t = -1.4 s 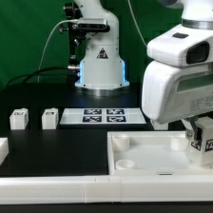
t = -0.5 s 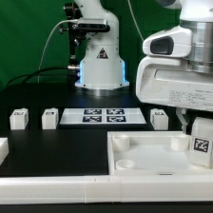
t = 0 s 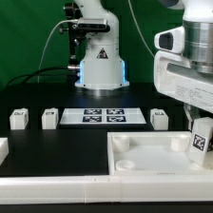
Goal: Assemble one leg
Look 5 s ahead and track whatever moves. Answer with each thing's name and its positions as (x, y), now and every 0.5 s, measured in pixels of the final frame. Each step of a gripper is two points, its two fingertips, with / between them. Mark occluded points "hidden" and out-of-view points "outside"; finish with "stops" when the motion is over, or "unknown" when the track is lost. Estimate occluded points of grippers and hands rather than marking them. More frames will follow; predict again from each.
gripper: (200, 133)/outside (201, 133)/outside (189, 131)/outside (186, 137)/outside (188, 143)/outside (195, 141)/outside (195, 140)/(211, 136) (193, 138)/outside (194, 135)/(211, 141) (201, 134)/(211, 143) (198, 131)/outside

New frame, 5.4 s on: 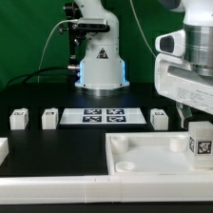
gripper: (192, 130)/outside (188, 136)/outside (185, 142)/outside (193, 141)/outside (193, 140)/(211, 138) (194, 138)/outside (201, 135)/outside (207, 134)/outside (202, 130)/outside (192, 133)/outside (185, 138)/outside

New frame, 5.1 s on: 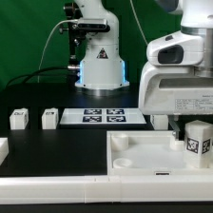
white table leg with tags: (198, 145) (198, 145) (198, 145) (198, 145) (200, 145) (203, 145) (201, 145) (203, 143) (204, 143) (199, 145) (198, 146)
white square tabletop: (160, 156) (160, 156) (160, 156) (160, 156) (161, 156) (162, 156) (162, 154) (161, 149) (162, 147) (160, 155) (159, 157)
gripper: (185, 140)/outside (181, 145)/outside (182, 147)/outside (187, 146)/(211, 139) (191, 145)/(207, 141) (194, 143)/outside (196, 140)/outside (203, 138)/(211, 146) (206, 138)/(210, 146) (196, 134)/outside (185, 137)/outside

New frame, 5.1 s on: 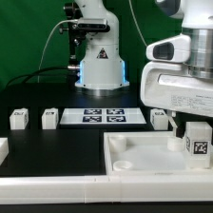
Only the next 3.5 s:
white table leg with tags: (198, 146) (198, 146) (198, 146) (199, 146) (200, 146) (189, 146) (184, 147) (186, 147)
white square tabletop: (159, 157) (159, 157) (159, 157) (160, 157) (161, 156) (153, 153) (149, 154) (152, 155)
gripper: (184, 138)/outside (179, 143)/outside (181, 145)/outside (189, 144)/(207, 142) (190, 142)/(210, 143) (177, 140)/(197, 145) (168, 138)/(201, 147) (164, 138)/(207, 148)

